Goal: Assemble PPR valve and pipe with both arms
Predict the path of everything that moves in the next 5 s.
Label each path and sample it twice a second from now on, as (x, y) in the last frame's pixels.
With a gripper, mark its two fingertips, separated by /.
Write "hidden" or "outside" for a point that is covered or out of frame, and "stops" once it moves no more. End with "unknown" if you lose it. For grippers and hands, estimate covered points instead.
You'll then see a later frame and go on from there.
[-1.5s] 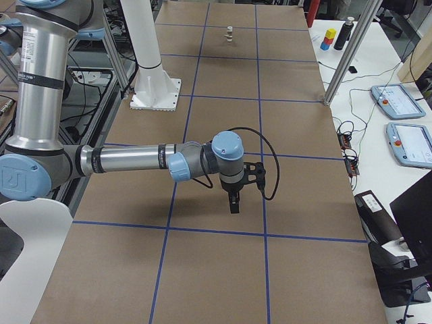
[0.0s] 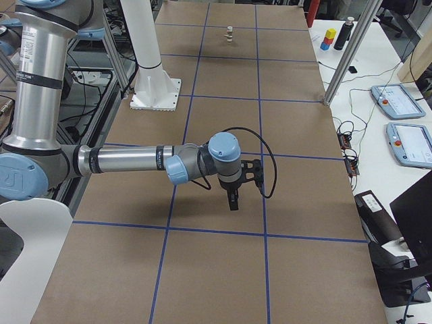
white PPR valve: (229, 34) (229, 34) (229, 34) (229, 34) (229, 34) (229, 34) (230, 34) (230, 34) (230, 34) (236, 43) (244, 55)
robot's left gripper: outside outside (237, 5)/(237, 11) (235, 17)/(235, 23) (232, 22)/(231, 29) (230, 24)/(229, 30) (230, 25)/(229, 31) (229, 27)/(229, 31) (230, 28)/(229, 31) (232, 28)/(231, 31) (242, 38)/(242, 41)

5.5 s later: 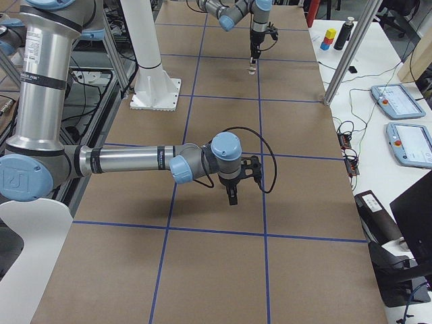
white PPR valve: (252, 67) (255, 79) (257, 90) (256, 91) stops
robot's left gripper: (252, 60)/(253, 63) (259, 77)/(261, 81) (257, 82)/(258, 86) (255, 84)/(256, 88) (254, 85)/(255, 89) (254, 86)/(255, 90) (253, 86)/(254, 90) (253, 84)/(255, 90) (247, 69)/(249, 75) (242, 48)/(242, 53) (240, 44)/(240, 49)
robot's right gripper: (230, 180)/(233, 201) (230, 178)/(234, 200) (230, 178)/(234, 200) (230, 179)/(233, 200) (230, 179)/(233, 200) (230, 178)/(234, 199) (230, 178)/(234, 199) (230, 178)/(234, 199) (233, 169)/(235, 189) stops

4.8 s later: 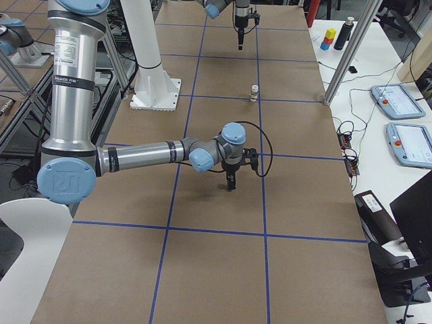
small metal pipe fitting: (230, 188) (230, 188) (230, 188) (230, 188) (233, 184) (238, 175) (244, 166) (257, 129) (256, 99) (254, 84) (254, 83)
robot's left gripper: (240, 45)/(240, 49) (240, 44)/(240, 49) (240, 44)/(240, 49) (240, 44)/(240, 49) (240, 44)/(240, 49) (240, 44)/(240, 49) (240, 42)/(239, 46) (240, 34)/(239, 39) (240, 27)/(238, 33) (240, 26)/(238, 31) (239, 24)/(237, 30)
robot's right gripper: (228, 170)/(230, 188) (230, 170)/(232, 187) (229, 172)/(231, 189) (229, 175)/(231, 190) (229, 179)/(230, 188) (231, 179)/(231, 184) (240, 162)/(241, 167) (256, 123)/(256, 127) (254, 90)/(253, 94) (254, 76)/(253, 80) (255, 76)/(254, 79)

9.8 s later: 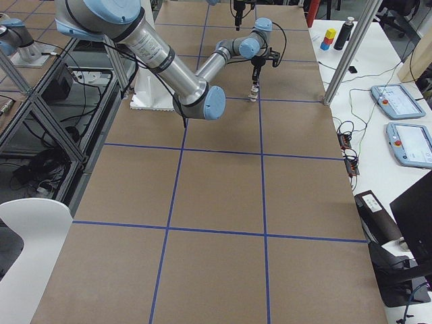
robot's left gripper: (239, 24)/(237, 30) (240, 24)/(237, 30) (239, 24)/(237, 30) (239, 24)/(237, 30) (239, 24)/(237, 30) (239, 24)/(237, 30) (240, 24)/(237, 30) (241, 19)/(238, 24) (244, 5)/(241, 10) outside/(243, 2) outside/(240, 0)
robot's right gripper: (255, 81)/(255, 84) (255, 81)/(254, 85) (256, 80)/(254, 86) (256, 80)/(254, 86) (256, 81)/(254, 87) (257, 77)/(255, 83) (257, 82)/(255, 90) (258, 114)/(258, 124) (261, 151)/(263, 162) (252, 179)/(253, 195) (246, 188)/(247, 209)

